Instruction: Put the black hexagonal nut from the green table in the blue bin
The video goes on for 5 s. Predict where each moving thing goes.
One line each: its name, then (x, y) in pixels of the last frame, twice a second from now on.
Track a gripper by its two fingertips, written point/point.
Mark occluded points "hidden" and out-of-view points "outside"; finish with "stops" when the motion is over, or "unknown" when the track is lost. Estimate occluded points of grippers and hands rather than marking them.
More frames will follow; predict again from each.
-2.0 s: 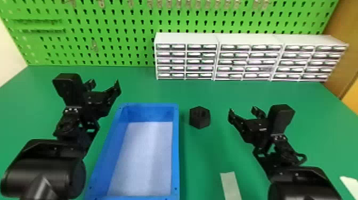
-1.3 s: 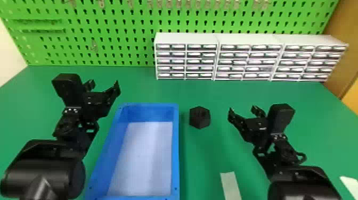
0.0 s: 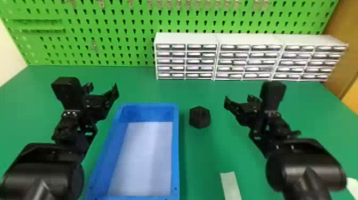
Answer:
robot's left gripper: (95, 84)/(116, 85) (94, 84)/(116, 85) (95, 84)/(117, 85) (96, 84)/(117, 85) (97, 82)/(118, 84) (98, 79)/(119, 80) (98, 77)/(120, 79) stops
robot's right gripper: (227, 96)/(247, 96) (216, 82)/(235, 80) (210, 74)/(228, 72) (203, 81)/(221, 78) (208, 94)/(225, 91) (205, 99)/(222, 95) (198, 102)/(214, 98) (199, 109)/(215, 104) (201, 111)/(217, 107) (204, 113)/(220, 108) (205, 114)/(217, 111)

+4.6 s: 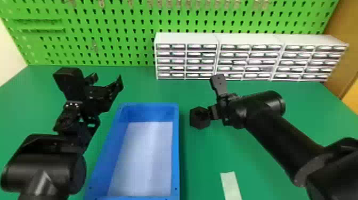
black hexagonal nut: (200, 118) (202, 119) (204, 120) (204, 114) (203, 107) (201, 99) (192, 88) (177, 85) (164, 98) (151, 110) (144, 126)
robot's left gripper: (99, 74)/(121, 76) (99, 75)/(120, 77) (99, 75)/(120, 77) (98, 75)/(120, 77) (97, 77)/(118, 79) (94, 78)/(115, 80) (92, 79)/(114, 80) (92, 78)/(114, 80) (90, 78)/(111, 79) (85, 75)/(107, 76) (84, 73)/(106, 74)
robot's right gripper: (204, 113)/(220, 109) (206, 115)/(216, 112) (210, 116)/(215, 114) (210, 116)/(215, 114) (209, 106)/(214, 105) (207, 95)/(212, 94) (200, 82)/(205, 80) (182, 77)/(187, 75) (162, 87)/(168, 84) (154, 102)/(160, 99) (152, 121)/(158, 118)

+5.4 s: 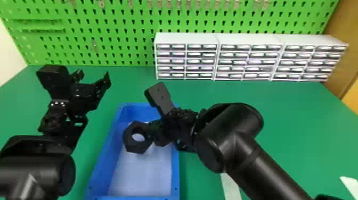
black hexagonal nut: (138, 137) (138, 143) (139, 148) stops
robot's left gripper: (85, 71)/(108, 73) (85, 71)/(108, 73) (86, 72)/(108, 73) (87, 72)/(110, 73) (87, 73)/(110, 74) (89, 73)/(111, 75) (90, 73)/(112, 75) (90, 72)/(112, 73) (90, 73)/(113, 74) (90, 79)/(112, 80) (93, 80)/(114, 82)
robot's right gripper: (143, 129)/(149, 126) (141, 138)/(146, 134) (142, 141)/(153, 132) (141, 142)/(158, 128) (146, 131)/(163, 118) (170, 101)/(188, 92) (204, 85)/(224, 81) (225, 85)/(246, 82) (235, 94)/(256, 92) (237, 97)/(259, 96) (241, 97)/(264, 95)

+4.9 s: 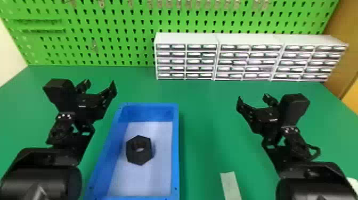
robot's left gripper: (92, 80)/(113, 82) (93, 81)/(115, 83) (93, 86)/(114, 87) (93, 88)/(114, 89) (93, 88)/(114, 89) (93, 86)/(114, 87) (93, 85)/(114, 86) (94, 85)/(115, 86) (95, 85)/(116, 86) (96, 89)/(117, 91) (93, 90)/(115, 90)
robot's right gripper: (241, 96)/(263, 95) (239, 98)/(262, 96) (241, 97)/(264, 95) (243, 97)/(266, 96) (243, 98)/(266, 97) (238, 96)/(261, 94) (233, 94)/(256, 92) (226, 95)/(249, 94) (223, 97)/(245, 96) (225, 102)/(248, 101) (236, 100)/(259, 101)

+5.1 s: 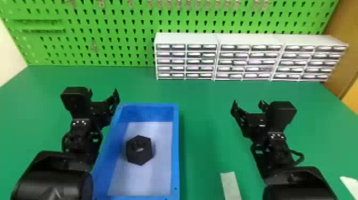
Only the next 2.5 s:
robot's left gripper: (93, 90)/(115, 90) (98, 89)/(120, 89) (99, 89)/(121, 89) (97, 86)/(120, 86) (99, 87)/(121, 87) (101, 88)/(122, 88)

